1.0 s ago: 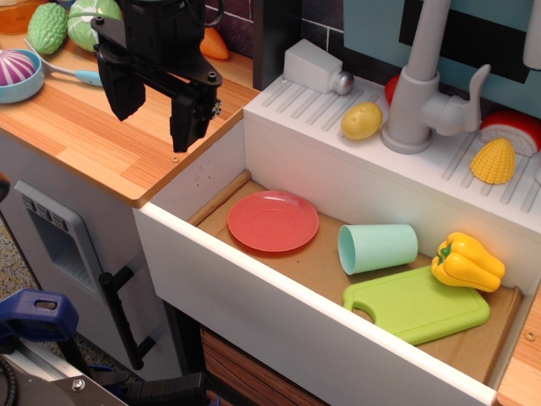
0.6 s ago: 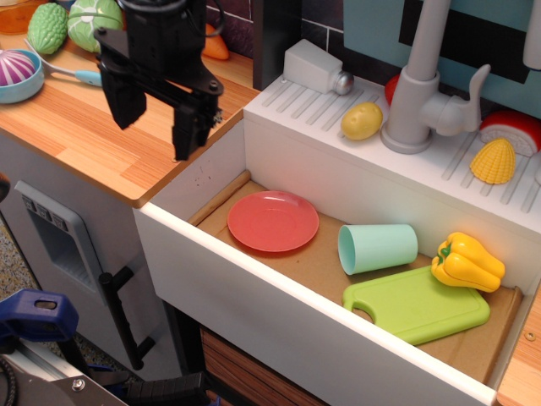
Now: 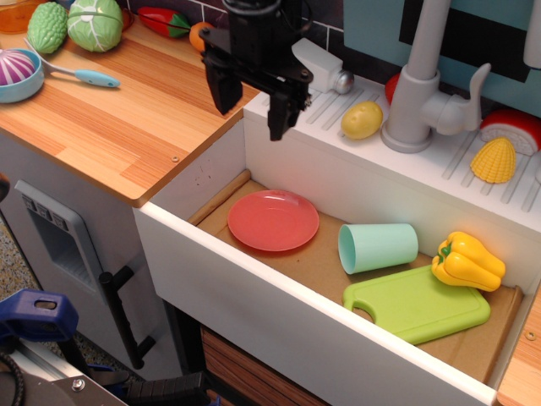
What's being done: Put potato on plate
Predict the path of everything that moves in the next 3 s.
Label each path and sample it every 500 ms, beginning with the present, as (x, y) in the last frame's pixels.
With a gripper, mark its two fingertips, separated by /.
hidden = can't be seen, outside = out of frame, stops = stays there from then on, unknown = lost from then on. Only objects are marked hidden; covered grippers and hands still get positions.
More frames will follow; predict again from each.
yellow potato: (362, 121) (361, 121) (360, 119) (358, 117) (342, 123) (305, 140) (283, 150)
black robot gripper: (223, 113)/(276, 140) (302, 122)/(350, 149) (315, 122)/(357, 145) (328, 122)/(364, 141) (321, 130)/(355, 146) (285, 148)/(320, 164) (263, 158)/(299, 174)

